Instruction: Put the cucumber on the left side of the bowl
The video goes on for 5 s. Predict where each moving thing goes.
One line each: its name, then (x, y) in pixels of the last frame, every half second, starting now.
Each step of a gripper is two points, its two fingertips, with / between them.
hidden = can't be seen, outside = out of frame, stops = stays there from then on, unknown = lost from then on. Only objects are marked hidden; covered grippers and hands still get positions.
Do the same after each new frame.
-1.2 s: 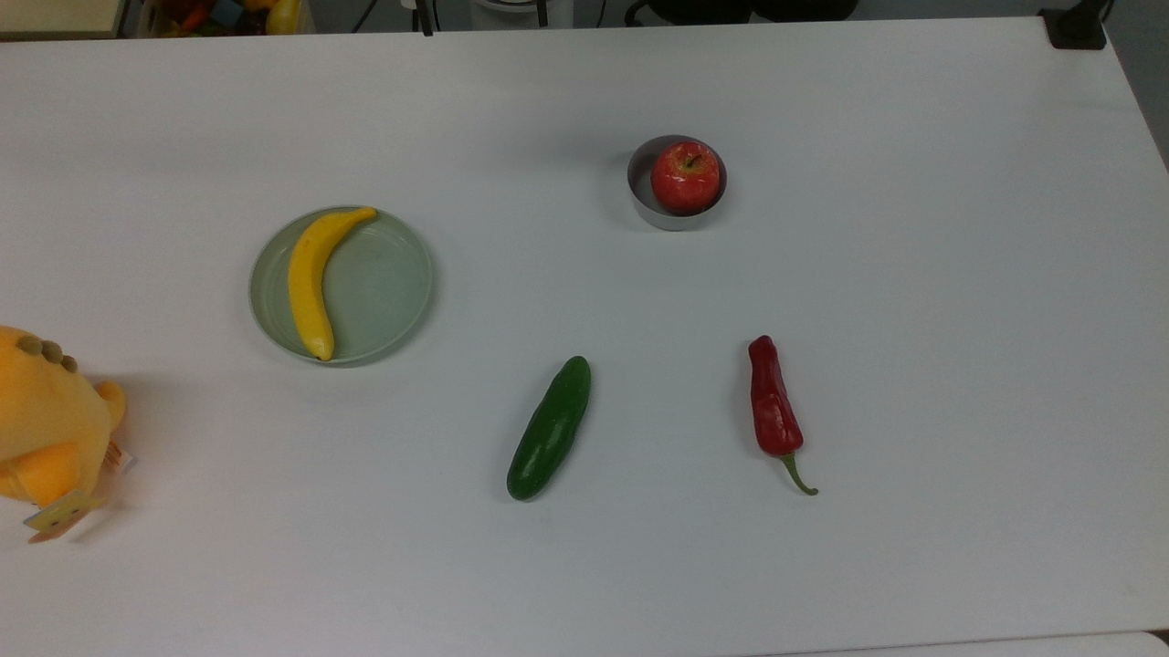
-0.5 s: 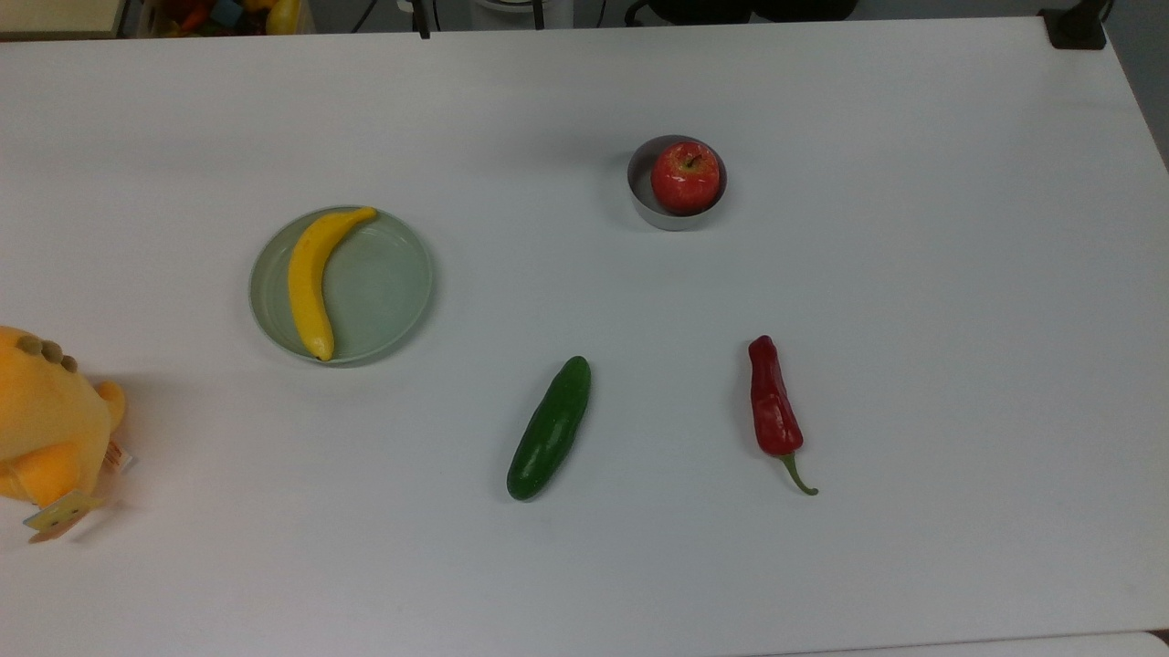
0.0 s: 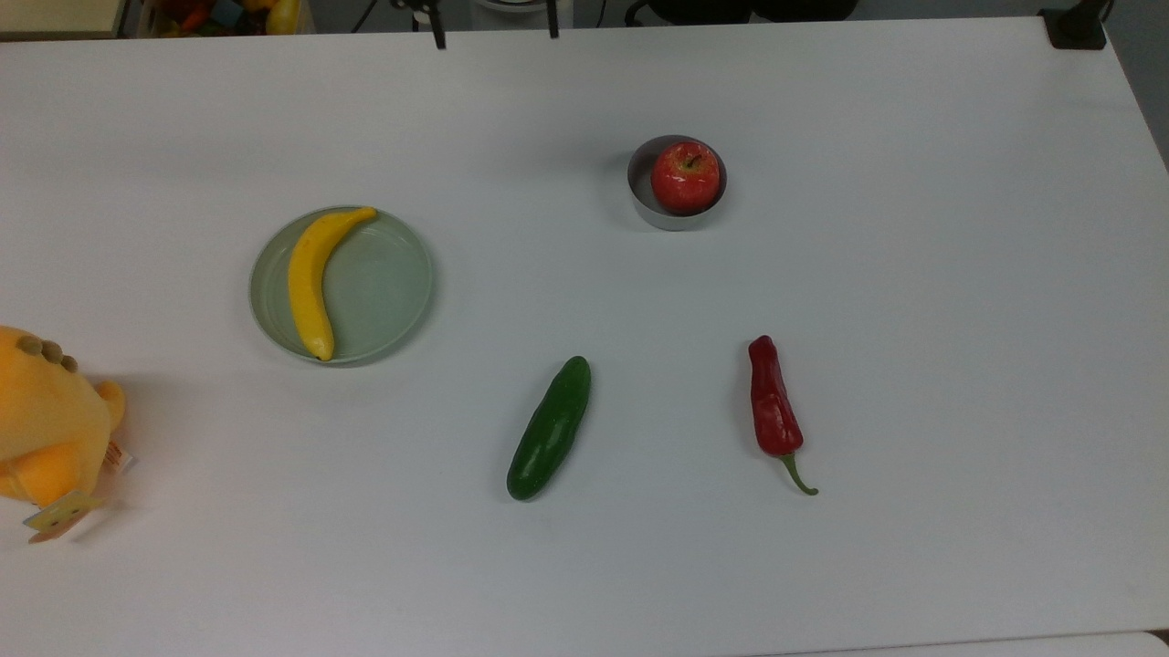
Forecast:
green cucumber: (550, 427) (550, 427) (550, 427) (550, 427) (548, 427) (540, 424) (544, 402) (596, 320) (698, 211) (764, 173) (775, 167)
black two-finger gripper: (442, 47)/(555, 38) (478, 159)/(591, 155) (482, 298)/(586, 311) (491, 380)/(587, 398) (493, 401)/(580, 420) (504, 412)/(570, 427) (519, 394)/(572, 405) (569, 310)/(626, 320) (669, 202)/(726, 208) (737, 160)/(788, 160) (750, 155)/(797, 150)

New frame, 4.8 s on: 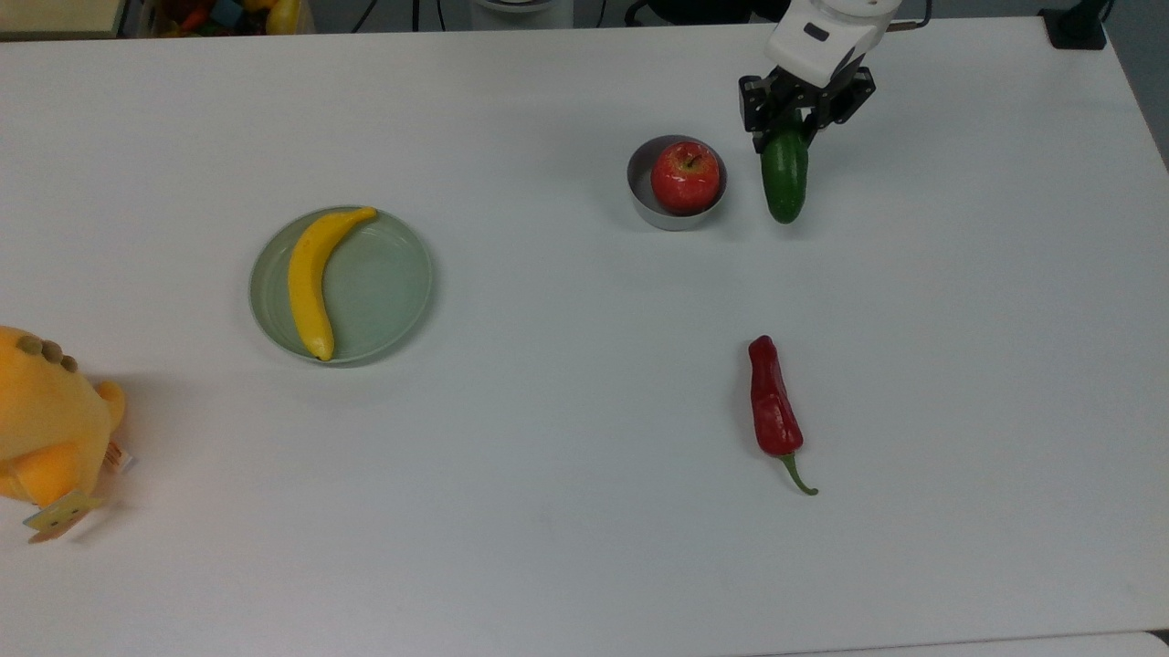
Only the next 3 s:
green cucumber: (784, 164) (761, 171) (765, 183) (750, 189) (770, 188) (749, 192) (778, 186)
black two-finger gripper: (758, 152)/(806, 148) (738, 160)/(783, 155) (720, 162)/(783, 157) (706, 149)/(785, 148) (682, 106)/(774, 117) (590, 40)/(696, 63) (472, 11)/(581, 29)

